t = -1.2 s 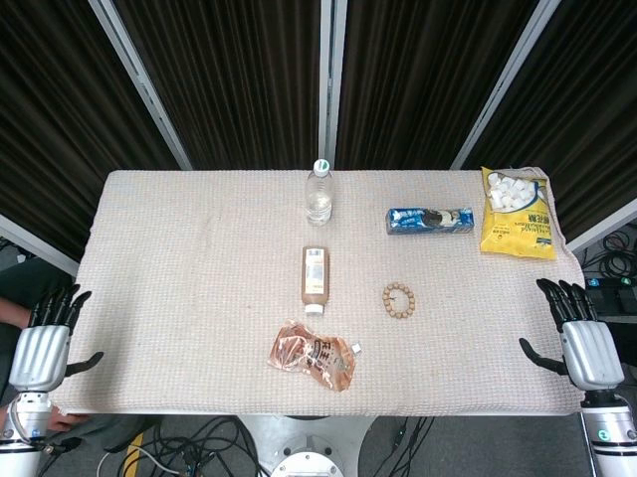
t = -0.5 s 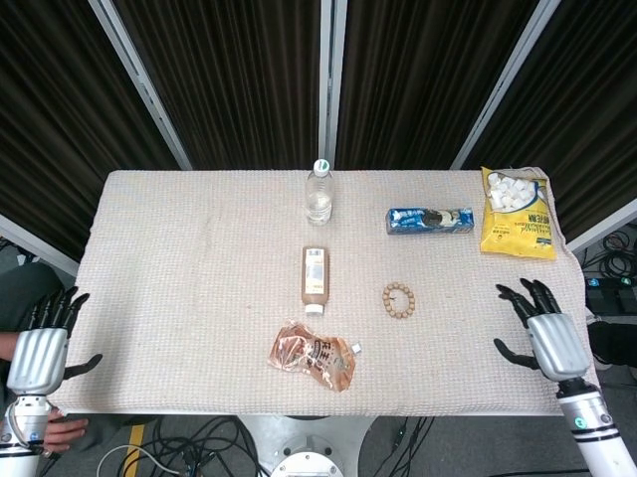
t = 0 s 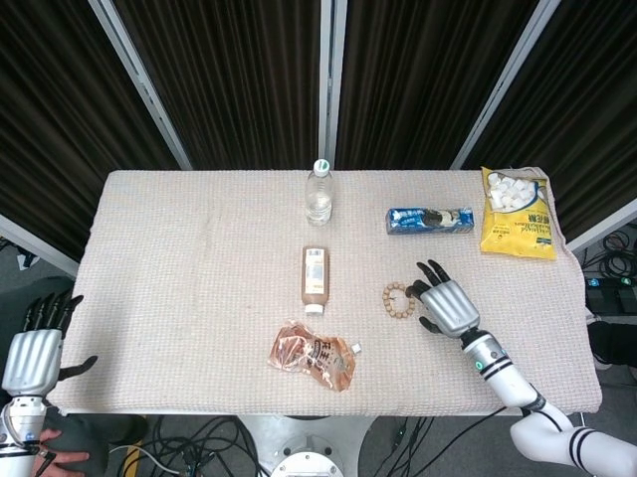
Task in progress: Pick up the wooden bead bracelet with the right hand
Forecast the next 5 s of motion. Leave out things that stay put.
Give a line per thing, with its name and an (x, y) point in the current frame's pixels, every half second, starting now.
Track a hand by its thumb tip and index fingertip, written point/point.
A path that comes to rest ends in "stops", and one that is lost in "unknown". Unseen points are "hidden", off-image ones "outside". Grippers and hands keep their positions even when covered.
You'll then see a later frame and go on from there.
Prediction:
wooden bead bracelet: (399, 300) (399, 300) (399, 300) (399, 295) (398, 288) (396, 284) (393, 281) (399, 284) (404, 283) stops
right robot hand: (420, 318)/(407, 292) (413, 318)/(399, 296) (405, 316)/(395, 302) (407, 307)/(401, 298) (410, 293)/(402, 287) (407, 277)/(390, 287) (439, 271)/(396, 273) (432, 269)/(393, 285) (418, 276)/(389, 294) (415, 282)/(389, 300) (415, 291)/(387, 305)
human hand: (61, 431)/(89, 456) (55, 458)/(69, 467) stops

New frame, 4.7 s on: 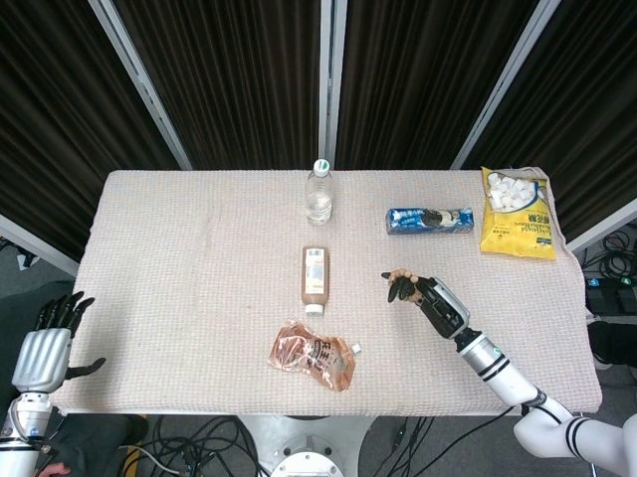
wooden bead bracelet: (405, 285) (404, 290) (402, 292) (400, 290) (400, 295) (397, 300) (394, 302) (392, 307) (399, 299) (407, 297) (425, 290)
right robot hand: (415, 284)/(389, 302) (416, 296)/(386, 307) (416, 304)/(384, 310) (412, 306)/(382, 309) (407, 311)/(382, 314) (403, 311)/(381, 317) (404, 310)/(379, 320) (401, 315)/(377, 326) (407, 312)/(374, 325) (414, 311)/(383, 319) (428, 322)/(396, 309)

